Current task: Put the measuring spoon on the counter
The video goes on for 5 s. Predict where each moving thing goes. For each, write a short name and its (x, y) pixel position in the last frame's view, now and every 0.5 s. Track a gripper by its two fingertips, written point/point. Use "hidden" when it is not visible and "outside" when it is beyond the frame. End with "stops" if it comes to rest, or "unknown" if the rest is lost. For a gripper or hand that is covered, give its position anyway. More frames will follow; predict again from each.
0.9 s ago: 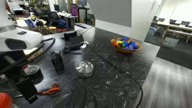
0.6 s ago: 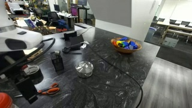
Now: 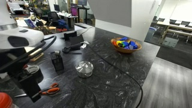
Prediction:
gripper: (37, 99)/(25, 87) (59, 70)/(44, 68) (67, 60)/(52, 60) (67, 57)/(52, 58) (67, 47)/(53, 49) (63, 45)/(50, 47) (63, 48)/(49, 50) (62, 51)/(49, 52) (59, 53)/(53, 53) (58, 53)/(54, 53) (59, 49)/(55, 49)

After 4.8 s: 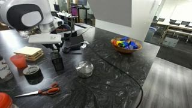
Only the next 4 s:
metal measuring spoon with black handle: (57, 57) (57, 53) (57, 50) (58, 46) (59, 42) (52, 59) (31, 82) (30, 84) (29, 85)
gripper: (59, 51)/(55, 51) (59, 47)/(54, 47) (59, 43)/(55, 43) (59, 39)/(55, 40) (62, 37)/(57, 37) (57, 53)/(52, 53) (39, 75)/(34, 73) (35, 75)/(29, 74) (40, 78)/(34, 76)

